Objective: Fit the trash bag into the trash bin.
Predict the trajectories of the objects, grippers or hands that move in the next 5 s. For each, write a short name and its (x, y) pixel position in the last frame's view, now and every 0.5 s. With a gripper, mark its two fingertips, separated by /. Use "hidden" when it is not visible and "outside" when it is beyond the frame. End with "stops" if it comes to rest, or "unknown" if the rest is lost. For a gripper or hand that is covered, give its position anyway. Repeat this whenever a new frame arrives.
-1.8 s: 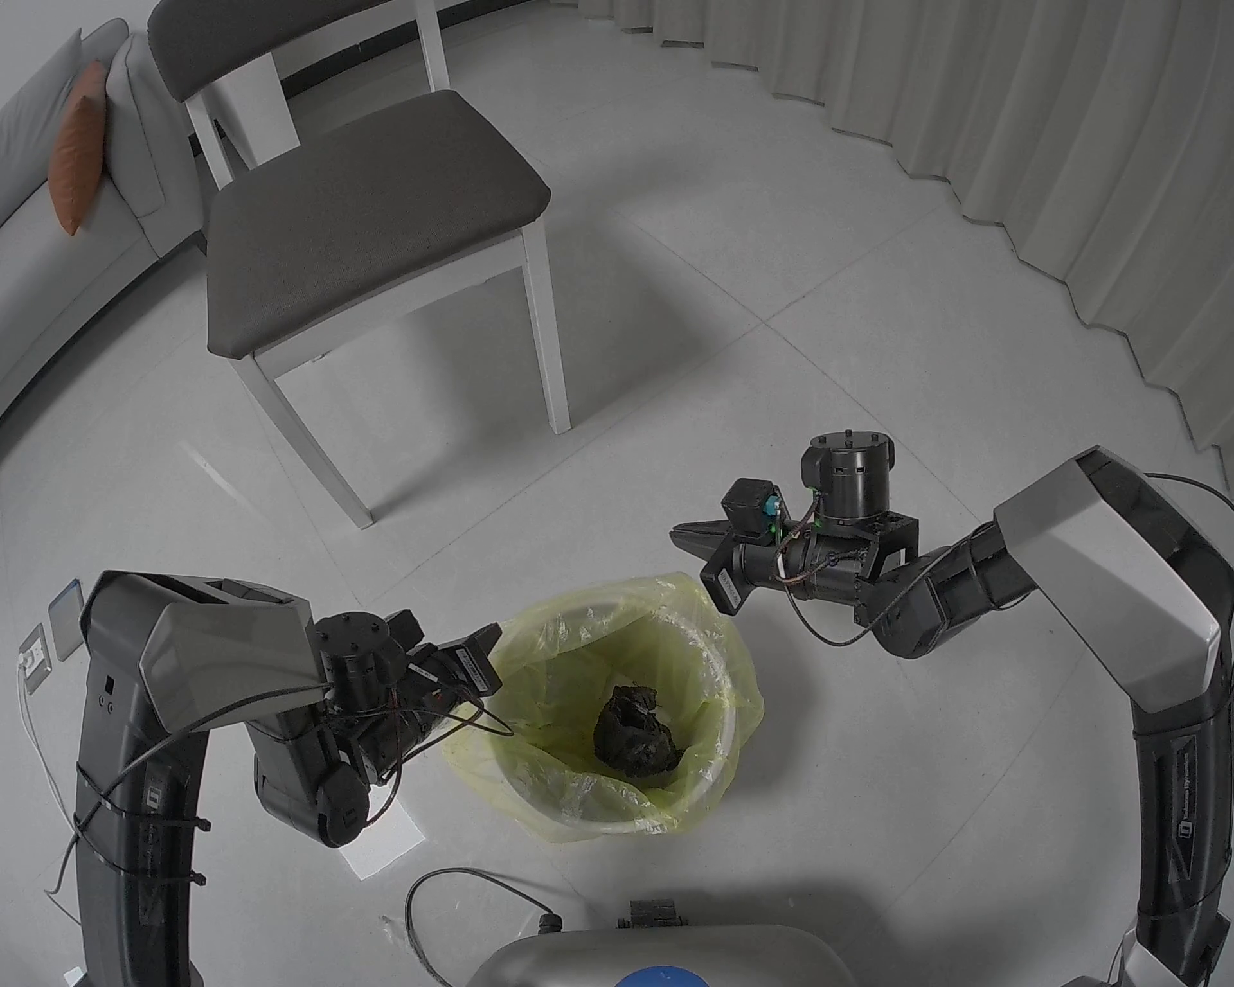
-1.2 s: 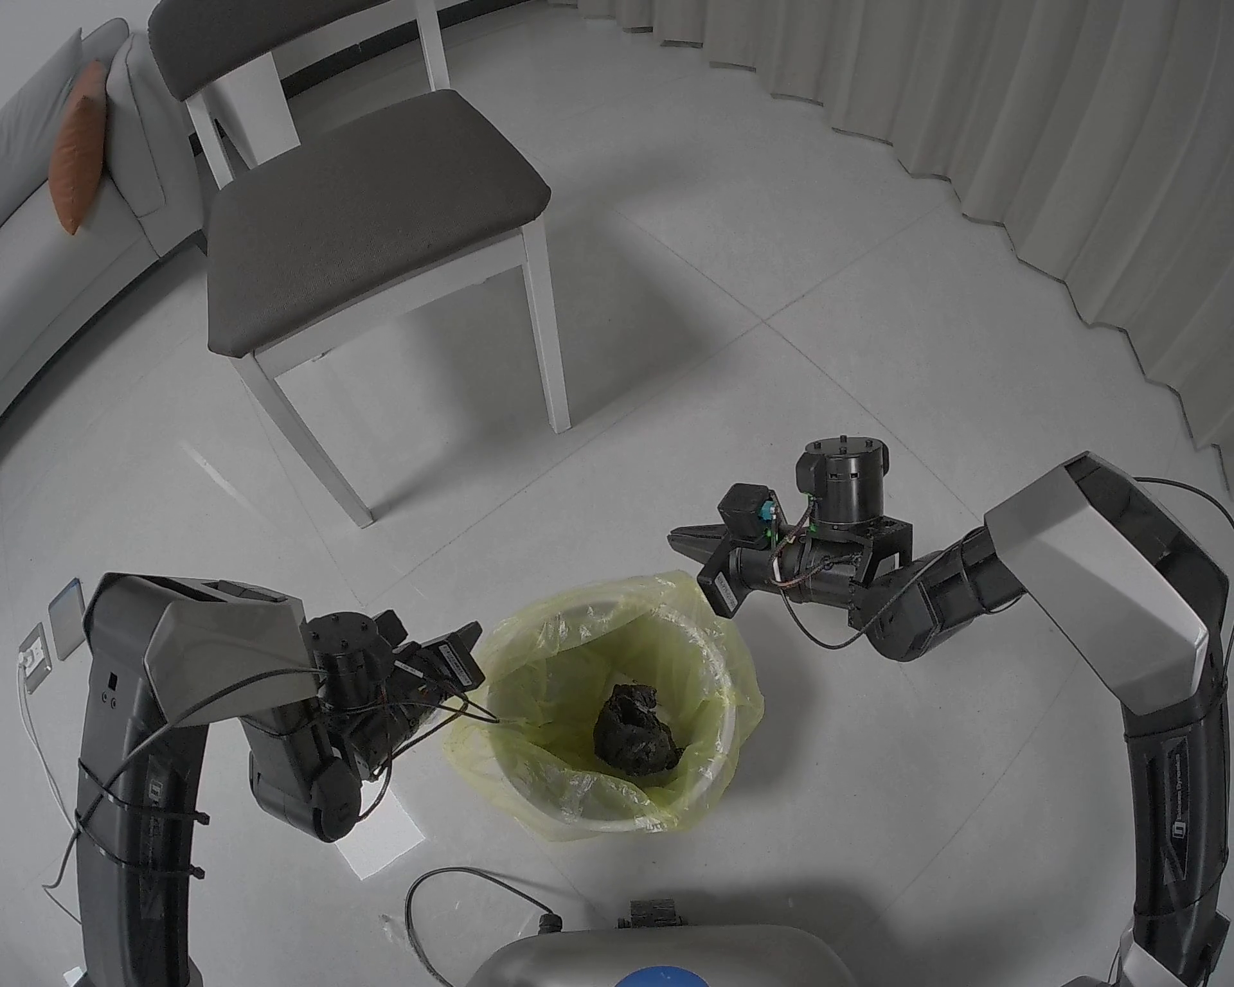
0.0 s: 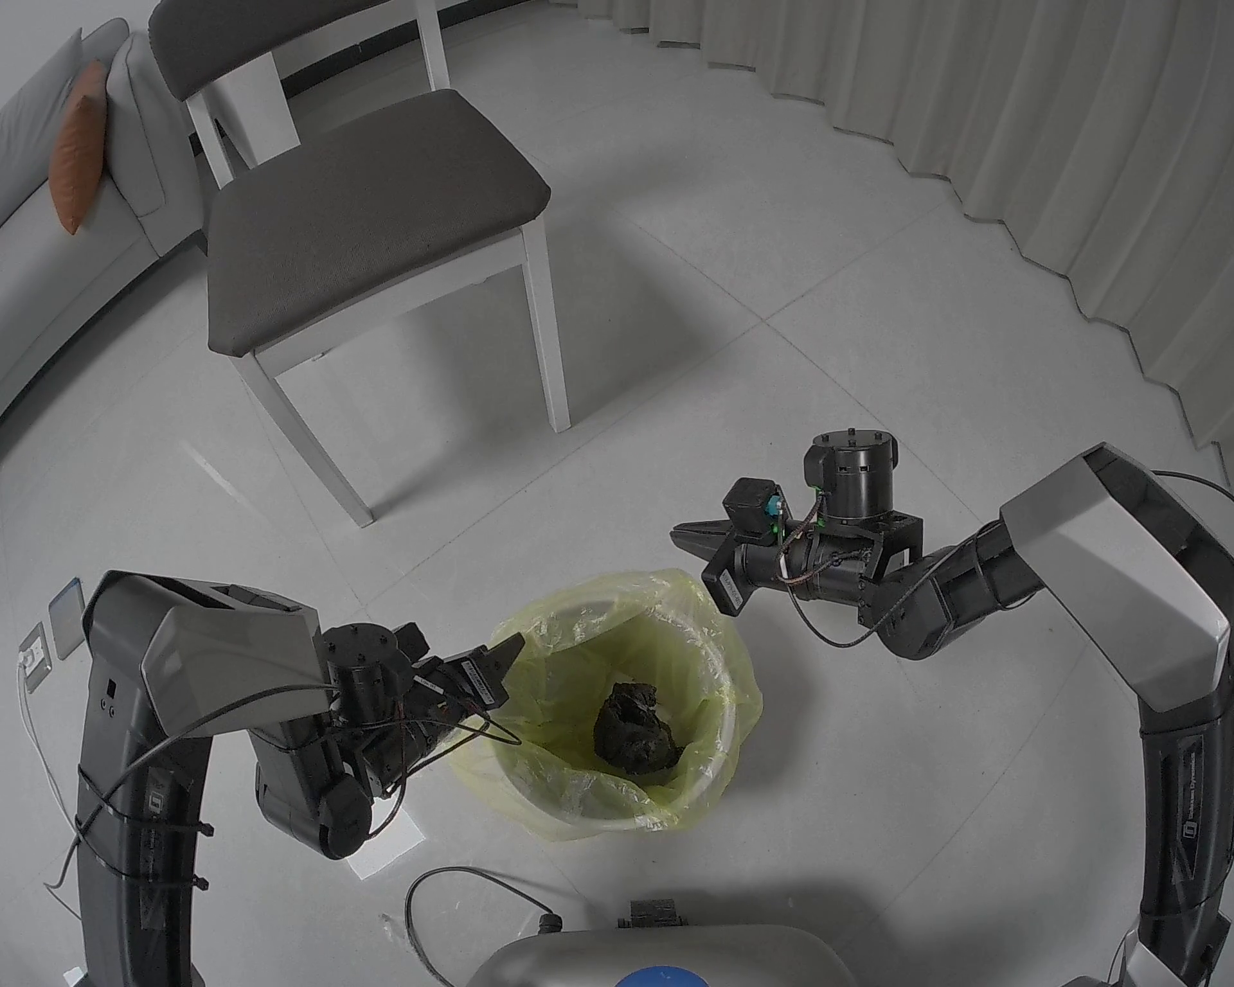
robot's left gripper: (490, 653)/(523, 644) (497, 636)/(500, 635) (499, 619)/(502, 618) (500, 650)/(502, 649) (457, 664)/(512, 639) (397, 664)/(457, 635) (312, 595)/(387, 591) (232, 605)/(315, 620) (103, 668)/(171, 718) (70, 802)/(145, 870) (70, 829)/(158, 883)
robot's right gripper: (685, 525)/(688, 522) (688, 524)/(691, 521) (688, 534)/(690, 531) (687, 548)/(690, 545) (699, 543)/(701, 539) (752, 509)/(754, 506) (897, 430)/(901, 428) (1142, 504)/(1146, 501) outside (1191, 788)/(1194, 785) (1181, 814)/(1184, 810)

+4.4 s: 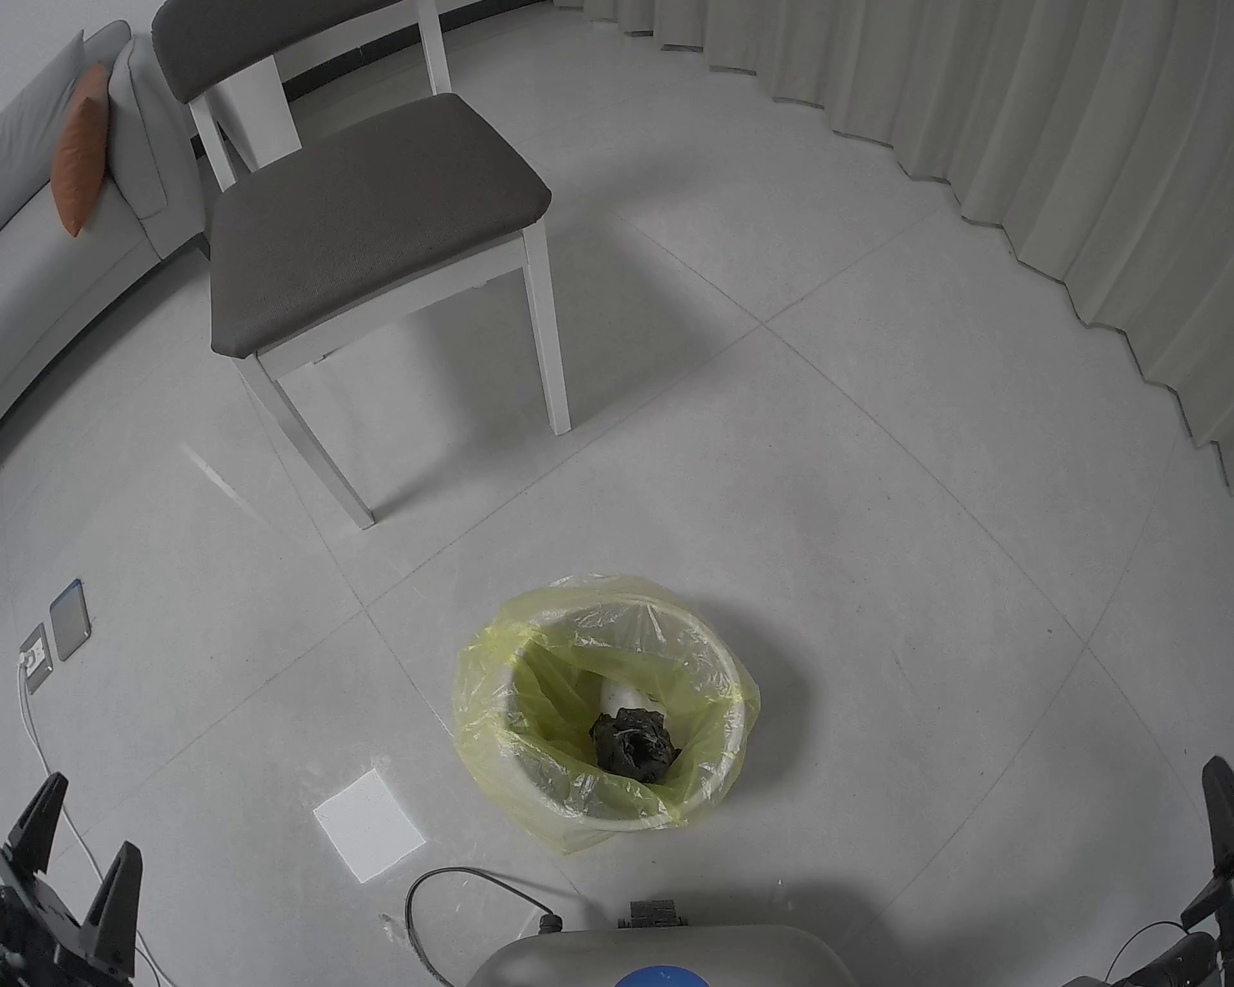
yellow trash bag: (609, 709) (609, 720) (608, 731) (607, 740) (607, 741) (607, 743) (607, 745) stops
robot's left gripper: (69, 789)/(141, 860) (71, 827)/(160, 885) (65, 831)/(153, 879) stops
robot's right gripper: (1211, 760)/(1213, 757) (1188, 806)/(1191, 803) (1202, 795)/(1205, 793) (1197, 799)/(1200, 796) (1214, 783)/(1217, 781) stops

